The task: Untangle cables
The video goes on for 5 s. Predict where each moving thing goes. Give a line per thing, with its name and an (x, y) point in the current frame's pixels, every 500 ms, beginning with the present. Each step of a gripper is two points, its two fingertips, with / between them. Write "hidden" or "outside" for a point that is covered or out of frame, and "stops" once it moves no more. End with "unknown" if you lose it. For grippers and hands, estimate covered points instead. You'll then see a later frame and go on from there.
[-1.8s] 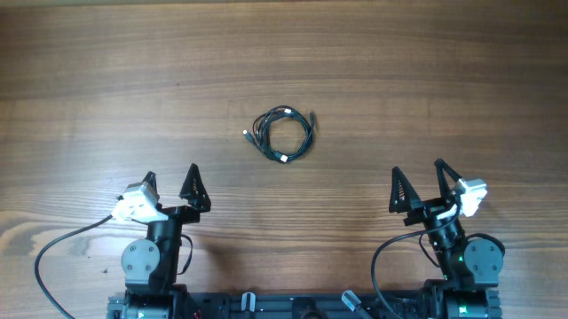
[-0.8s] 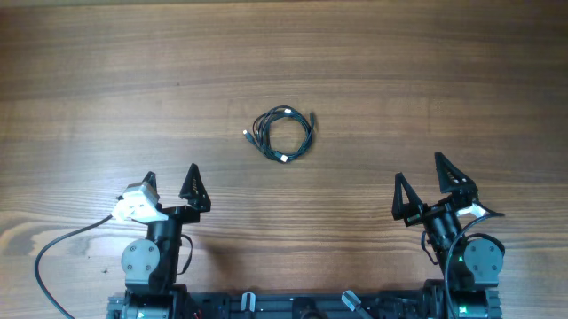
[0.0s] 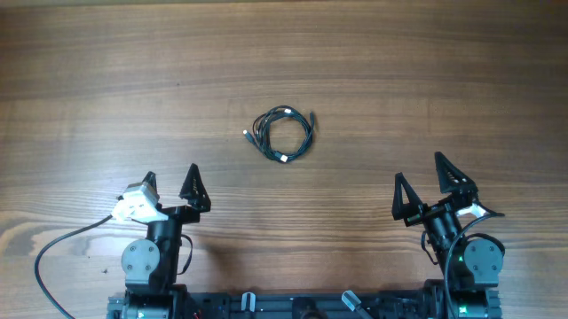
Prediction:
thin black USB cable: (280, 133) (280, 133) (280, 133) (280, 133) (280, 133) (280, 133) (280, 133) (283, 126) (287, 115) (292, 135) (286, 138)
thick black cable: (283, 136) (283, 136) (283, 136) (283, 136) (283, 136) (283, 136) (283, 136) (286, 127) (290, 112) (297, 132) (294, 135)
thin black cable: (282, 133) (282, 133) (282, 133) (282, 133) (282, 133) (282, 133) (282, 133) (285, 126) (288, 115) (295, 135) (293, 135)
robot's left gripper: (152, 172)/(193, 165) (152, 172)/(193, 165) (152, 172)/(192, 165) (163, 176)/(200, 169) (170, 178)/(210, 160) (183, 157)/(224, 140) (176, 156)/(218, 140) (176, 160)/(218, 143) (226, 147)/(262, 146) (245, 123)/(277, 128) (257, 145)/(257, 145)
robot's right gripper: (436, 153)/(400, 174) (436, 153)/(400, 174) (400, 163)/(415, 179) (392, 152)/(432, 148) (364, 154)/(403, 144) (261, 103)/(298, 90) (303, 131)/(330, 151) (299, 141)/(300, 141) (317, 103)/(318, 103) (312, 116)/(312, 116) (330, 113)/(330, 113)

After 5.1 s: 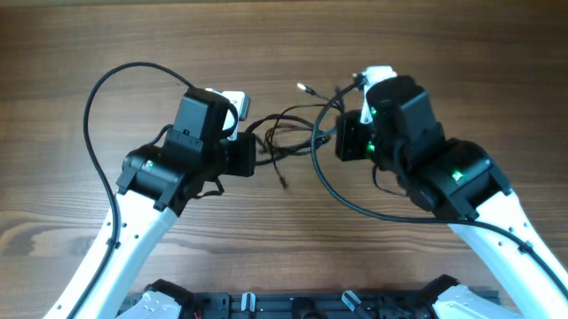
thin black USB cable: (284, 138) (268, 141) (250, 114) (262, 97) (249, 111) (241, 124) (238, 132) (237, 135) (237, 136) (246, 132) (261, 135)
thick black cable: (293, 135) (276, 138) (253, 114) (266, 94) (249, 106) (240, 118) (238, 127) (235, 130) (235, 131) (244, 128) (262, 131)
thin black cable: (292, 135) (273, 143) (253, 114) (266, 100) (254, 115) (248, 127) (247, 135) (244, 137) (244, 138) (253, 135) (269, 137)
robot's left gripper: (251, 146)/(251, 146) (254, 130)/(254, 130) (258, 111)/(258, 111) (249, 85)/(249, 85) (239, 101)/(239, 101) (239, 114)/(239, 114) (231, 125)/(231, 125) (231, 121)/(231, 121) (226, 129)/(226, 129) (241, 112)/(241, 112) (248, 118)/(248, 118)
robot's right gripper: (345, 121)/(345, 121) (310, 135)/(355, 116) (302, 142)/(334, 122) (259, 164)/(282, 140) (249, 125)/(272, 108) (261, 108)/(289, 95) (261, 108)/(291, 93) (249, 119)/(274, 105) (323, 108)/(329, 107) (258, 115)/(283, 99) (264, 112)/(264, 111)

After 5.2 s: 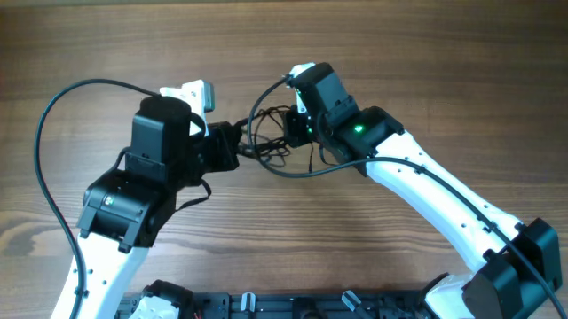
thin black USB cable: (267, 138) (380, 137) (227, 189) (182, 240) (182, 240) (182, 240) (206, 193) (262, 107) (244, 111) (247, 121) (247, 121)
thick black cable: (270, 135) (378, 133) (224, 187) (177, 241) (177, 241) (177, 241) (202, 191) (258, 102) (239, 105) (243, 113) (244, 114)
thin black cable: (275, 140) (383, 146) (233, 192) (188, 237) (188, 237) (188, 237) (211, 195) (266, 114) (252, 120) (255, 131) (255, 131)
robot's left gripper: (237, 130)/(237, 130) (166, 140)/(166, 140) (182, 142)/(182, 142) (161, 182)/(161, 182) (213, 237)/(213, 237) (181, 241)/(192, 214) (206, 173)/(208, 171) (272, 93)/(274, 93) (237, 97)/(238, 97) (248, 111)/(248, 112) (248, 112)/(248, 113)
robot's right gripper: (296, 117)/(296, 117) (348, 108)/(349, 108) (249, 135)/(274, 123) (269, 174)/(306, 153) (288, 148)/(332, 141) (290, 153)/(333, 142) (292, 156)/(335, 143) (285, 148)/(324, 128) (326, 96)/(370, 103) (280, 126)/(306, 120) (258, 151)/(276, 144)

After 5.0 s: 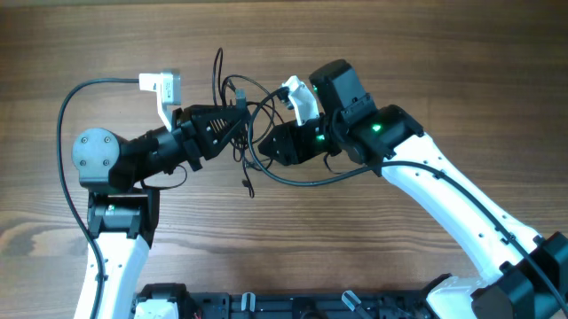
thin black USB cable: (246, 121) (261, 129) (304, 139) (306, 152) (290, 166) (284, 178) (284, 167) (283, 154) (273, 153) (265, 162) (265, 161)
thick black cable: (242, 113) (261, 122) (311, 134) (314, 145) (297, 155) (289, 163) (291, 147) (292, 131) (281, 132) (270, 143) (268, 143)
thin black cable: (254, 131) (270, 135) (311, 140) (314, 148) (298, 156) (292, 162) (293, 148) (292, 135) (280, 139) (270, 150) (269, 150)
robot's left gripper: (248, 111)/(248, 113) (248, 112)/(248, 113) (223, 115)/(223, 115) (168, 148)/(175, 139) (220, 142)/(234, 141) (263, 158)/(271, 168) (263, 174)/(271, 184) (259, 181)/(266, 185) (255, 157)/(267, 166) (243, 148)/(259, 155) (249, 139)/(251, 139)
robot's right gripper: (260, 149)/(276, 143) (285, 152)/(285, 152) (367, 138)/(367, 138) (310, 118)/(310, 118) (300, 116)/(300, 116) (300, 115)/(300, 115) (298, 92)/(298, 92) (328, 69)/(328, 69) (290, 102)/(289, 102) (276, 115)/(276, 115) (275, 117)/(275, 117)

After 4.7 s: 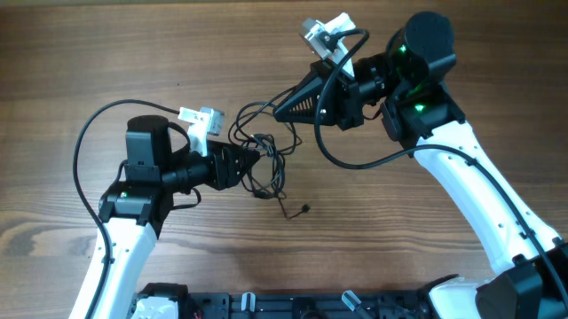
thin black USB cable: (265, 163) (264, 160) (206, 145) (208, 145) (221, 140) (227, 147) (222, 170) (218, 175) (214, 177) (175, 167) (161, 149)
thick black cable: (269, 144) (267, 142) (259, 120) (288, 111) (278, 143) (272, 164) (272, 167) (274, 183) (273, 191) (270, 192) (312, 160)
thin black cable: (270, 152) (269, 149) (250, 120) (262, 117) (261, 144) (260, 166) (259, 181) (253, 183) (251, 188) (246, 188) (302, 148)
robot's left gripper: (244, 149)/(259, 155) (250, 141)/(250, 141) (175, 164)/(175, 164) (177, 162)/(178, 162) (153, 139)/(153, 139) (213, 144)/(213, 144) (210, 135)/(210, 137) (210, 135)/(210, 137) (210, 135)/(210, 137) (107, 94)/(107, 94) (71, 96)/(71, 96)
robot's right gripper: (275, 117)/(275, 116) (275, 117)/(275, 117) (331, 71)/(331, 71) (395, 46)/(395, 46) (455, 39)/(455, 39) (290, 126)/(282, 116) (276, 155)/(305, 145) (249, 190)/(276, 179) (247, 204)/(273, 193) (256, 195)/(289, 171) (266, 150)/(266, 150)

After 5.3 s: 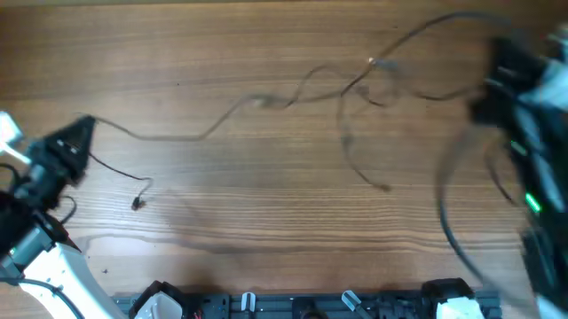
thin black USB cable: (182, 133) (173, 164) (204, 159) (241, 170) stops
thick black cable: (377, 111) (404, 128) (355, 124) (351, 169) (351, 169) (351, 169) (362, 169) (375, 168) stops
thin black cable: (390, 89) (439, 120) (410, 115) (423, 109) (418, 112) (416, 113) (472, 129) (559, 161) (555, 191) hidden (554, 191)
robot's left gripper: (93, 118)/(93, 118) (129, 147)/(129, 147) (226, 146)/(227, 146) (167, 178)/(208, 163) (161, 179)/(202, 162) (164, 179)/(205, 162) stops
robot's right gripper: (506, 37)/(506, 38) (407, 30)/(407, 30) (316, 97)/(316, 97) (387, 117)/(435, 124) (442, 92)/(466, 126) (444, 118)/(459, 128) (552, 40)/(552, 40) outside outside (386, 113)/(423, 123) (372, 173)/(388, 140)

